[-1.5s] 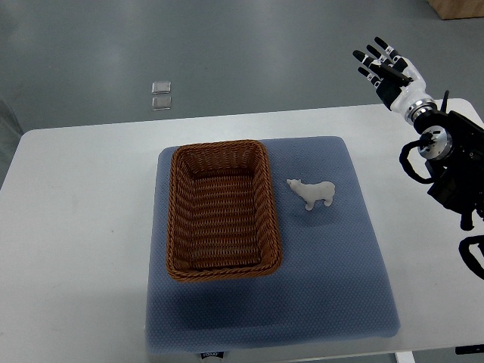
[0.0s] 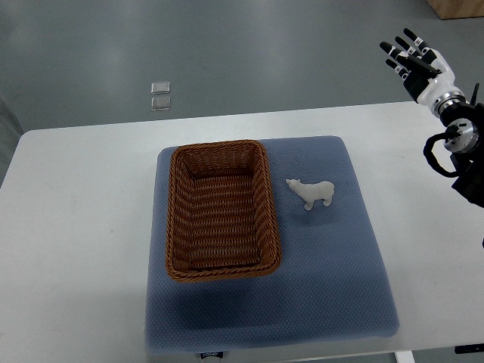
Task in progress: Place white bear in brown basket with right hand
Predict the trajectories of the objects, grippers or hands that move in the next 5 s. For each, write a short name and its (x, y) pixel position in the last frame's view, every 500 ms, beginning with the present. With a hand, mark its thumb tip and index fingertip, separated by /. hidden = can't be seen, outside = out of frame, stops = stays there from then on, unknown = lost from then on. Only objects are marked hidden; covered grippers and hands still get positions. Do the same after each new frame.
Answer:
white bear: (312, 194) (312, 194) (312, 194) (312, 194) (312, 194) (312, 194) (312, 194) (311, 194) (297, 191) (259, 180) (222, 169)
right robot hand: (381, 45)/(405, 30) (365, 43)/(380, 6) (360, 111)/(328, 67) (359, 166)/(317, 127) (347, 195)/(307, 159) (327, 207)/(290, 173) (322, 203)/(294, 176) (317, 201)/(298, 180) (303, 197)/(286, 178) (268, 186)/(248, 168) (232, 176)/(210, 158)

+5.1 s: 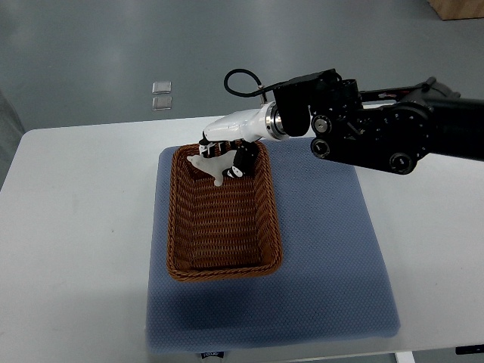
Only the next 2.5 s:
white bear: (214, 167) (222, 191) (224, 198) stops
right robot hand: (225, 174)/(203, 156) (230, 197)/(210, 181) (231, 204)/(211, 187) (252, 169)/(241, 148) (278, 126)/(278, 100) (304, 82)/(314, 52)

